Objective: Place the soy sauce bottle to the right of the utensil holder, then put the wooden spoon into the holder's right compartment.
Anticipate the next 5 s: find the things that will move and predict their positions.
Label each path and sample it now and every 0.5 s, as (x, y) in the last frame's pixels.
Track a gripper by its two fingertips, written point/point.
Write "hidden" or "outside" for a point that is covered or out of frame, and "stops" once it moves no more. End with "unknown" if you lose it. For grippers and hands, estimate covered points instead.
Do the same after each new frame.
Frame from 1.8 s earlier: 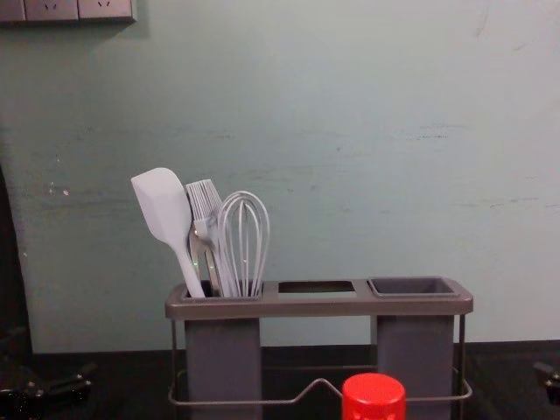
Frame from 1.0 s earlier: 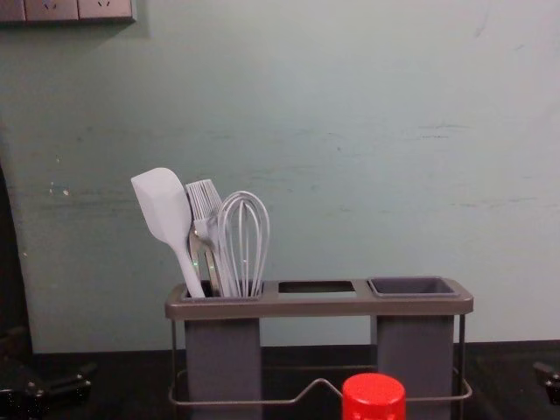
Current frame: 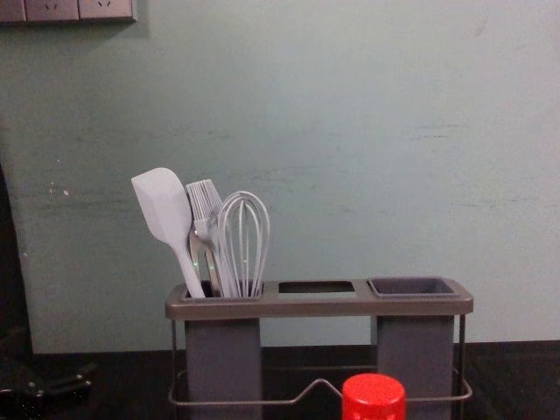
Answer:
soy sauce bottle with red cap: (374, 408) (374, 408) (374, 408) (374, 408) (374, 408) (374, 408) (377, 405) (382, 401) (386, 397) (432, 378) (510, 363)
right gripper: outside outside outside (473, 418)/(530, 414) (409, 418)/(474, 409) (344, 418)/(416, 404) (330, 414)/(404, 395) (333, 405)/(406, 384) (336, 396)/(409, 372) (384, 341)/(457, 319) (471, 305)/(540, 289)

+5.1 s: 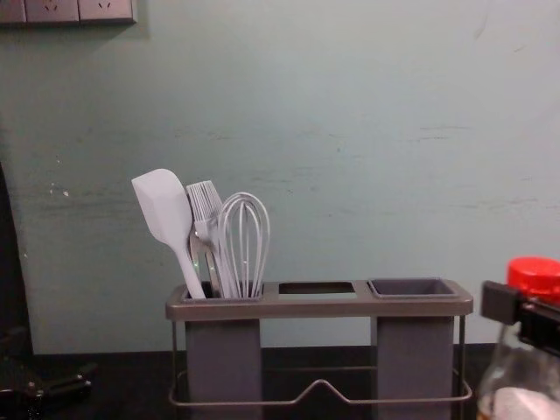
soy sauce bottle with red cap: (526, 360) (555, 367) (553, 367) (544, 360) (533, 353) (527, 355) (521, 358) stops
right gripper: (488, 300)/(557, 285) (536, 306)/(558, 295) (532, 304)/(558, 294) (514, 297)/(558, 289) (502, 288)/(548, 281) (491, 290)/(537, 279) (480, 292)/(527, 278) (502, 296)/(545, 280) (538, 302)/(558, 284) outside outside

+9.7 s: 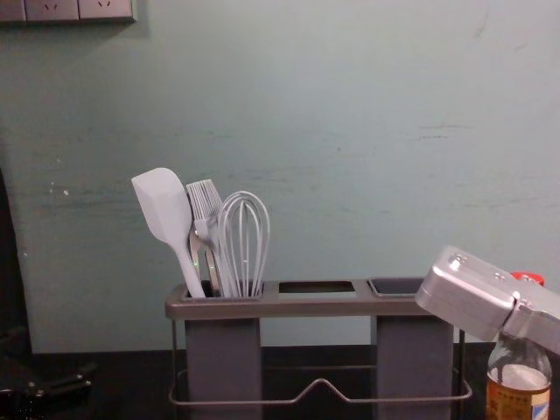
wooden spoon: hidden hidden hidden hidden hidden hidden hidden hidden (359, 404) (375, 339) (396, 258)
right gripper: outside outside outside outside outside outside outside outside (407, 418)/(424, 418) (406, 349)/(423, 347) (406, 260)/(422, 257)

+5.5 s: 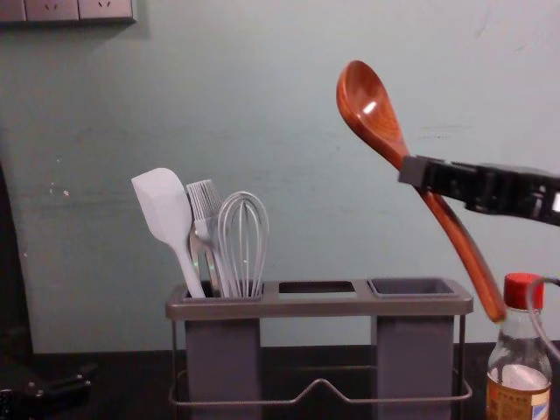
wooden spoon: (417, 177) (394, 163) (376, 159) (373, 174) (372, 185) (372, 171) (364, 178) (366, 190) (373, 196) (384, 199) (390, 204)
right gripper: (405, 171)/(421, 166) (384, 157)/(399, 153) (366, 154)/(381, 151) (361, 165)/(376, 163) (359, 178)/(374, 175) (360, 165)/(374, 162) (352, 172)/(367, 170) (353, 184)/(368, 181) (362, 192)/(377, 189) (376, 200)/(390, 196) (386, 213)/(400, 209)

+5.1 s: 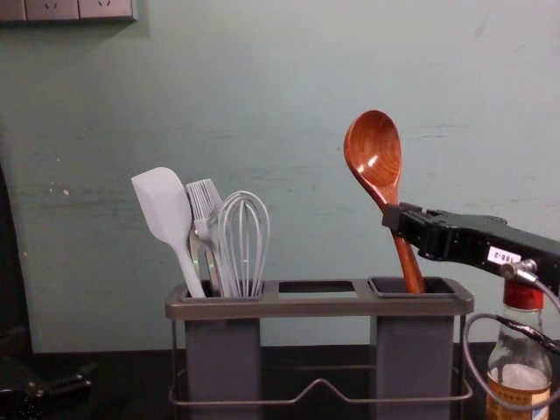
wooden spoon: (391, 205) (394, 215) (369, 271) (384, 285) stops
right gripper: (388, 216)/(403, 212) (392, 231)/(408, 227) (380, 232)/(417, 227) (388, 228)/(446, 223) (426, 254)/(491, 251) (500, 329)/(541, 323) outside outside (549, 359)/(558, 331) stops

